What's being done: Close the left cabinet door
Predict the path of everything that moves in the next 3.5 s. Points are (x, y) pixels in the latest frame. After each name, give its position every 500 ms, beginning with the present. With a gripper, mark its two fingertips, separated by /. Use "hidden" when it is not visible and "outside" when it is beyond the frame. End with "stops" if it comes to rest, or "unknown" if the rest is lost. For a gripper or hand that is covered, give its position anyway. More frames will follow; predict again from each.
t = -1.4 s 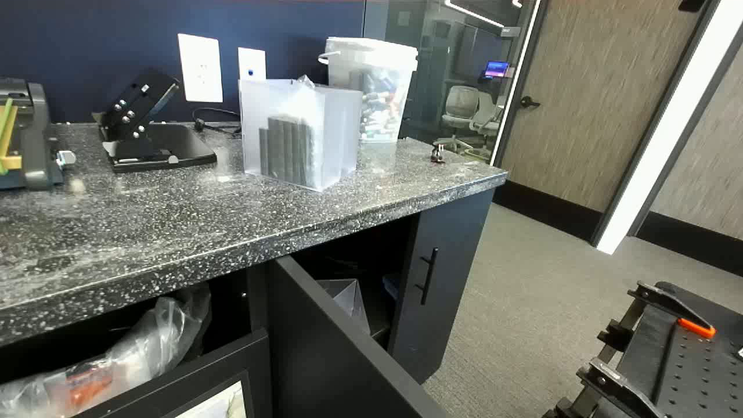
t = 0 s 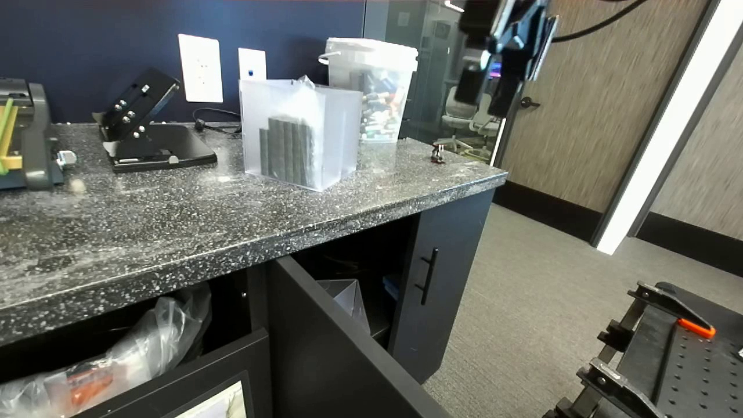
black cabinet door: (341, 372) (341, 372) (341, 372) (341, 372) (347, 371) (361, 366) (353, 347) (346, 338)
black robot gripper: (464, 101)/(497, 115) (272, 286)/(378, 253) (198, 391)/(320, 339) (201, 417)/(312, 394) (247, 417)/(338, 417) (338, 410)/(398, 407) (405, 368)/(435, 359) (401, 337)/(425, 338)

